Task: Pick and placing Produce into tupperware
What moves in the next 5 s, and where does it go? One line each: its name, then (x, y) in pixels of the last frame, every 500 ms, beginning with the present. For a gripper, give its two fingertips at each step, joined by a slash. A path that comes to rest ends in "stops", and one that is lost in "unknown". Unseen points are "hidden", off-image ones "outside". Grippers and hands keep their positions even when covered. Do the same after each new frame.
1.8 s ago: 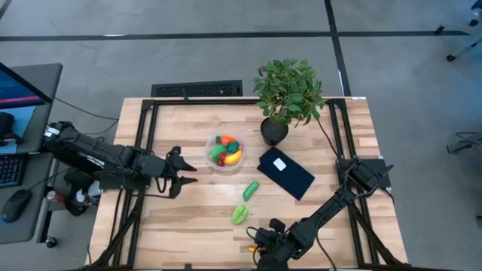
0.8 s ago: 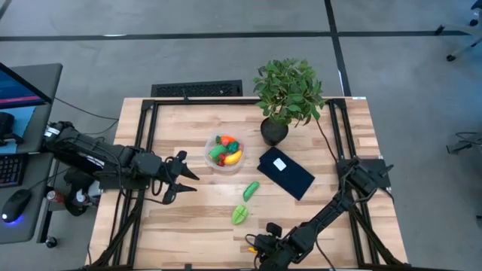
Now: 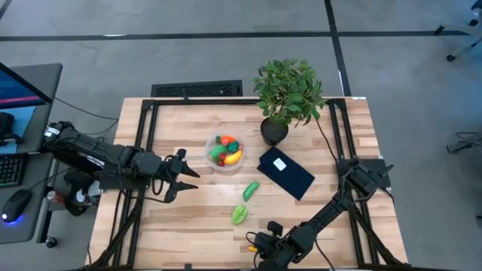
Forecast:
small yellow toy vegetable: (256, 251) (256, 250) (254, 248) (253, 241) (252, 225) (252, 209) (250, 191) (246, 174) (241, 163) hidden hidden
robot's right gripper: (257, 251)/(258, 248) (257, 248)/(258, 247) (256, 248)/(256, 248) (253, 243)/(253, 242) (257, 233)/(257, 232) (256, 214)/(256, 213) (250, 191)/(251, 191) (247, 172)/(247, 172) (242, 164)/(243, 163) (232, 154)/(232, 154) (224, 154)/(224, 154)

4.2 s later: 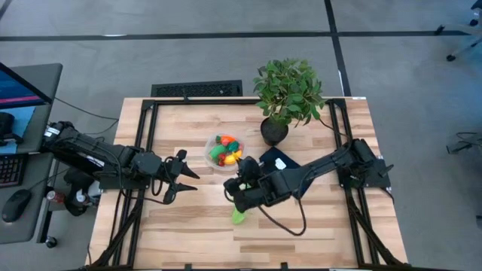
small yellow toy vegetable: (238, 160) hidden hidden hidden hidden hidden (228, 154) stops
robot's left gripper: (200, 179)/(197, 188) (200, 180)/(197, 190) (200, 180)/(197, 190) (200, 180)/(197, 189) (200, 178)/(197, 188) (200, 177)/(198, 187) (200, 176)/(199, 185) (201, 169)/(202, 177) (214, 187)/(213, 195) (221, 203)/(220, 209) (236, 209)/(237, 215)
robot's right gripper: (238, 159)/(238, 159) (231, 151)/(231, 151) (224, 152)/(224, 152) (223, 147)/(224, 146) (224, 143)/(225, 142) (223, 150)/(224, 148) (223, 177)/(224, 175) (238, 203)/(239, 201) (262, 209)/(264, 208) (275, 205)/(277, 204) (289, 204)/(291, 202)

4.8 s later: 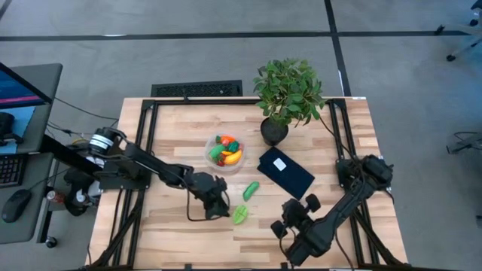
robot's left gripper: (228, 209)/(228, 215) (240, 201)/(243, 207) (242, 200)/(245, 207) (235, 198)/(240, 204) (233, 198)/(238, 203) (233, 198)/(240, 206) (234, 202)/(240, 211) (236, 204)/(242, 213) (235, 206)/(241, 215) stops
robot's right gripper: (282, 205)/(284, 203) (297, 203)/(299, 202) stops

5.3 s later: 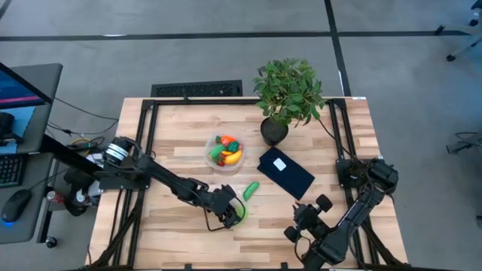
light green toy lettuce: (240, 215) (243, 215) (245, 216) (245, 216) (250, 215) (259, 206) (256, 187) (238, 160) (223, 145) (220, 142) hidden
robot's left gripper: (234, 209)/(240, 218) (238, 213)/(244, 223) (240, 215)/(244, 221) (241, 215)/(243, 220) (245, 216)/(247, 220) (255, 210)/(257, 214) (256, 190)/(257, 195) (234, 157)/(237, 162) (216, 143)/(220, 148) stops

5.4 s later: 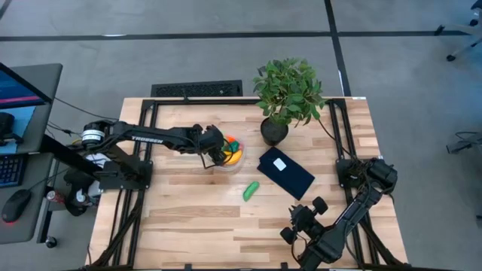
robot's left gripper: (215, 142)/(219, 146) (213, 140)/(221, 149) (220, 146)/(225, 157) (201, 154)/(204, 167) (183, 154)/(186, 168) (181, 170)/(183, 183) (182, 180)/(183, 192) (182, 182)/(186, 194) (181, 190)/(185, 202) (183, 186)/(187, 198) (183, 186)/(187, 198)
robot's right gripper: (290, 208)/(291, 206) (290, 208)/(291, 206) (288, 204)/(289, 203) (278, 198)/(280, 196) (258, 188)/(259, 186) (253, 187)/(253, 185) (251, 176)/(251, 174) (248, 182)/(247, 180) (244, 190)/(243, 186) (248, 193)/(244, 183) (250, 191)/(246, 180)

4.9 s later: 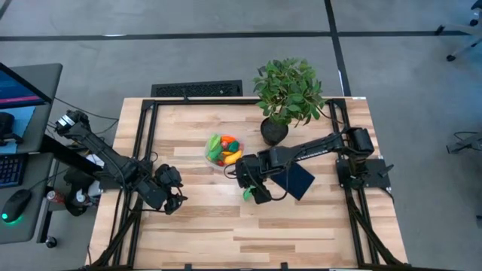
green toy cucumber: (251, 190) (251, 190) (251, 190) (251, 190) (251, 190) (251, 190) hidden hidden hidden (270, 186) (268, 186)
robot's right gripper: (250, 192)/(246, 181) (253, 191)/(249, 181) (252, 190)/(249, 180) (251, 190)/(248, 180) (251, 190)/(247, 180) (249, 194)/(245, 184) (249, 194)/(246, 184) (265, 193)/(260, 184) (257, 191)/(255, 182) (264, 185)/(269, 177) (264, 186)/(272, 179)

